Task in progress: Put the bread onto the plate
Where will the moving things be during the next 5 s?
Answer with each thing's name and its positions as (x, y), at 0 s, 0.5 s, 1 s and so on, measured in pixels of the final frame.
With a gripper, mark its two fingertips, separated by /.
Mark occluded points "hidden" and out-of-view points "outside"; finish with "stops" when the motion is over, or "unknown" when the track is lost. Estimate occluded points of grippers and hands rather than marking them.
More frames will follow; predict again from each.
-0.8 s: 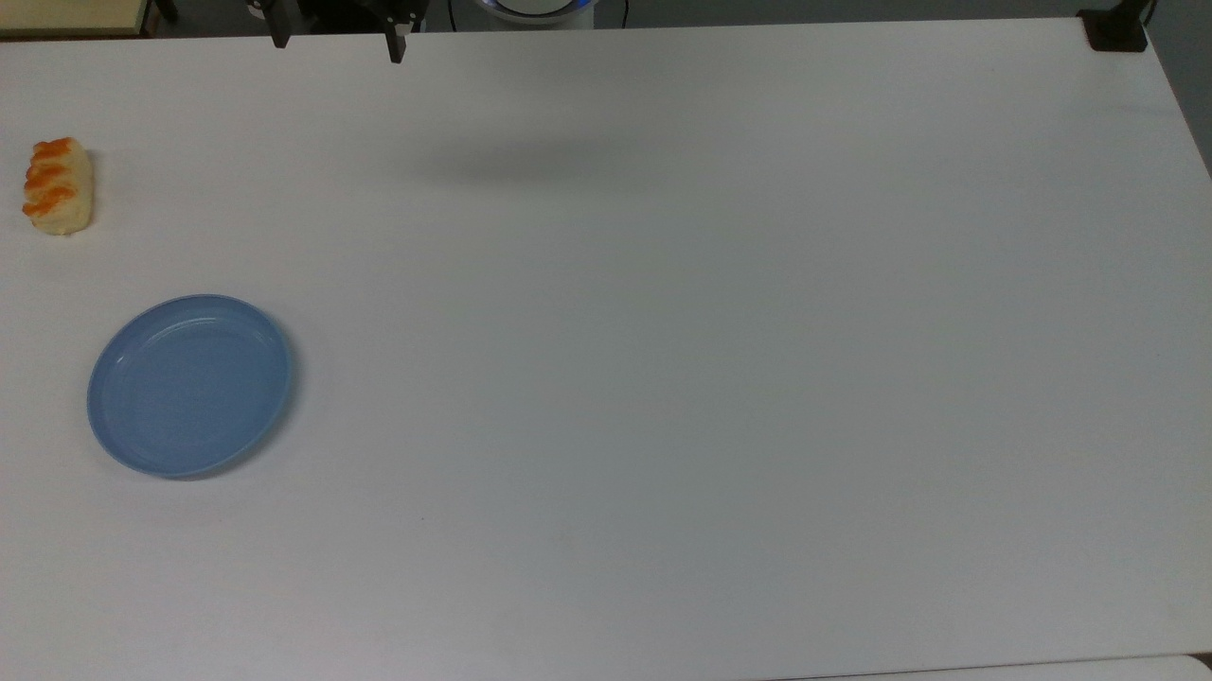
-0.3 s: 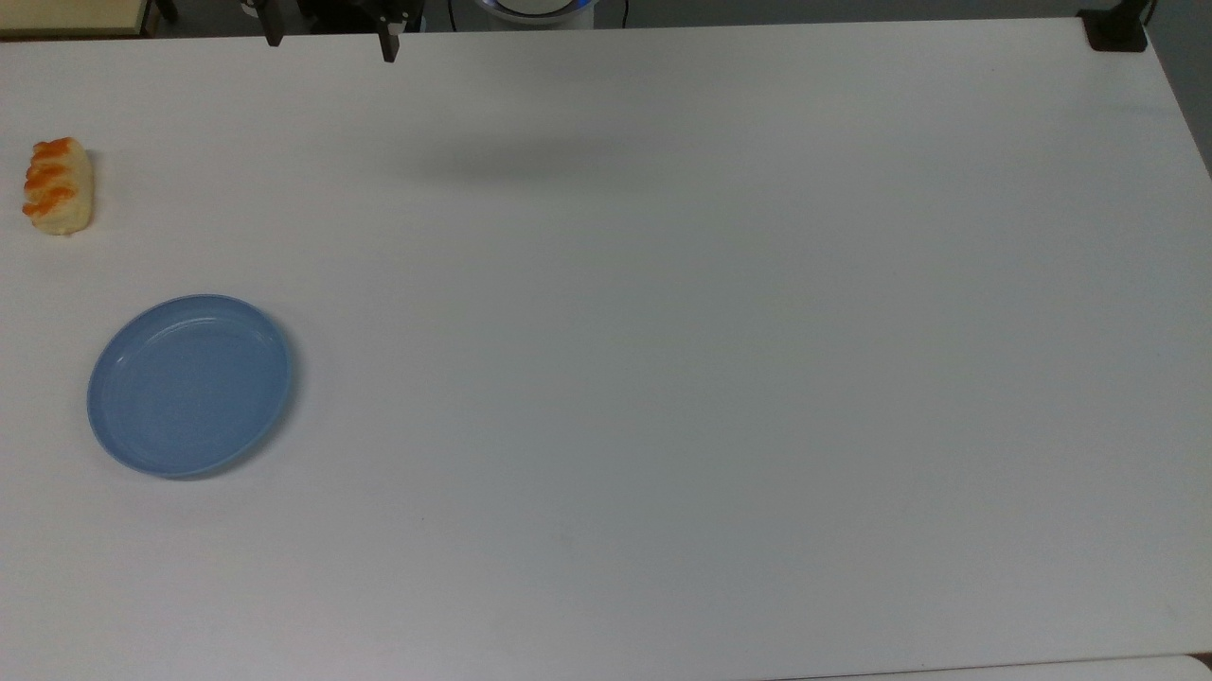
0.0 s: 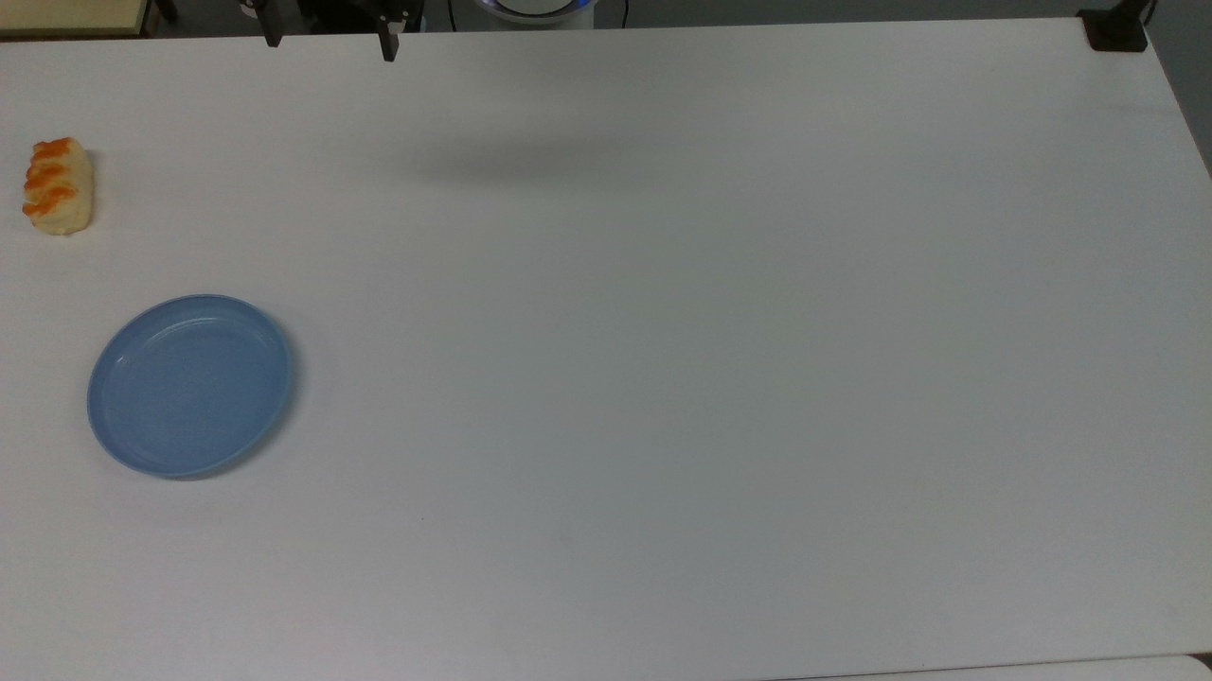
bread with orange stripes: (59, 185) (59, 185) (59, 185) (59, 185) (59, 185) (59, 185) (56, 195) (72, 247) (103, 318) (160, 389) (196, 374)
gripper: (279, 38)/(386, 51) (225, 23)/(334, 38) outside outside/(86, 104) (9, 151)/(98, 158) (10, 160)/(93, 171) (49, 191)/(86, 198) (57, 227)/(86, 238) (119, 323)/(148, 336) (165, 382)/(197, 395) (191, 353)/(229, 362)

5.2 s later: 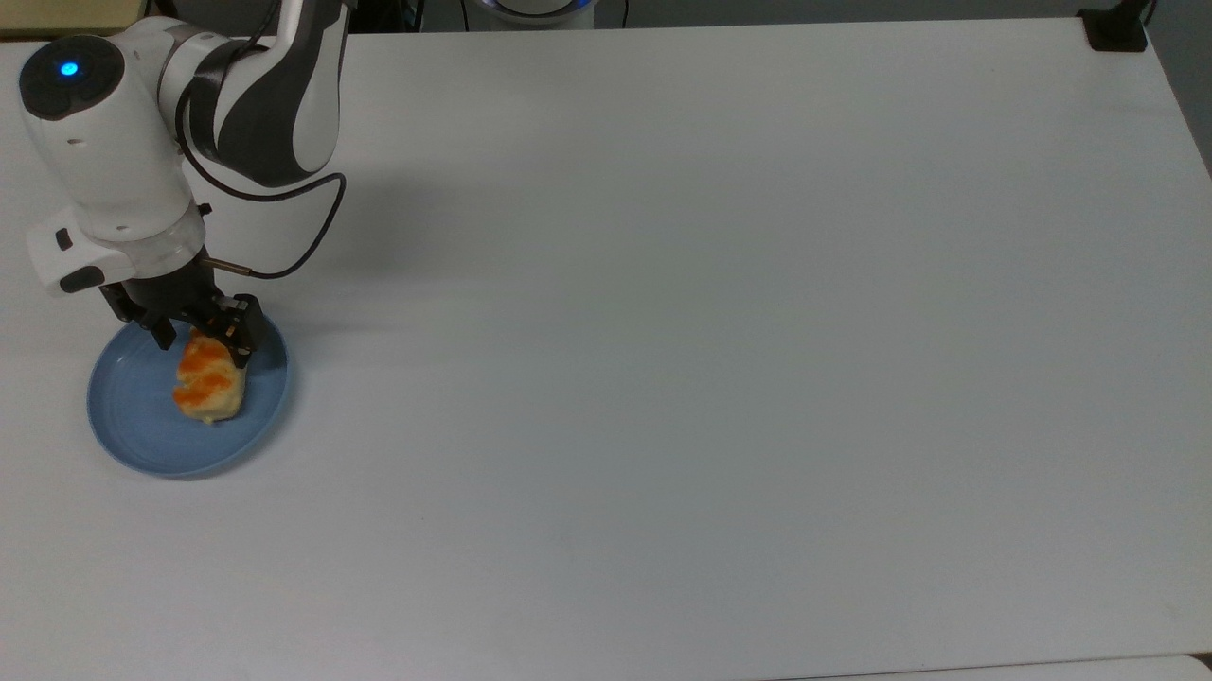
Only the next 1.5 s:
gripper: (176, 347)/(241, 362) (138, 320)/(223, 342) (125, 91)/(207, 130) outside

